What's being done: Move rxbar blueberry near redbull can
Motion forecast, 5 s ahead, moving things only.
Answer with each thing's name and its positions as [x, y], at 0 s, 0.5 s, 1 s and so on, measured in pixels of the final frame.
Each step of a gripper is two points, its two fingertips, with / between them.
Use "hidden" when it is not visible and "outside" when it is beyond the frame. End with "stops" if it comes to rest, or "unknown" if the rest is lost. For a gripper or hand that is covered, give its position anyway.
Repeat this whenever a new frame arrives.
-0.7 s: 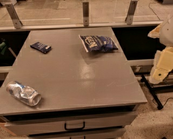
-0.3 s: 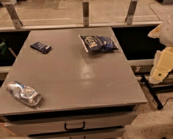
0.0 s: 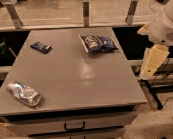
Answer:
robot gripper with yellow fingers: [144, 78]/[138, 32] [113, 73]/[105, 29] [98, 68]/[92, 26] [87, 60]/[86, 21] [68, 52]/[73, 17] [51, 48]/[59, 17] [41, 49]/[51, 22] [37, 51]/[46, 27] [36, 52]/[44, 34] [37, 52]/[42, 42] [39, 51]/[42, 44]

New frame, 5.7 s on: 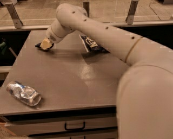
small dark blue rxbar blueberry bar: [45, 46] [51, 37] [54, 36] [50, 48] [45, 59] [43, 69] [43, 74] [45, 78] stops
robot gripper with yellow fingers: [42, 48]/[44, 44] [50, 38]/[51, 34] [53, 37]/[54, 34] [49, 49]/[49, 45] [45, 60]/[45, 56] [42, 70]/[43, 66] [43, 75]/[43, 70] [44, 82]/[43, 70] [49, 83]/[49, 56] [58, 70]/[61, 33] [75, 37]/[82, 3]

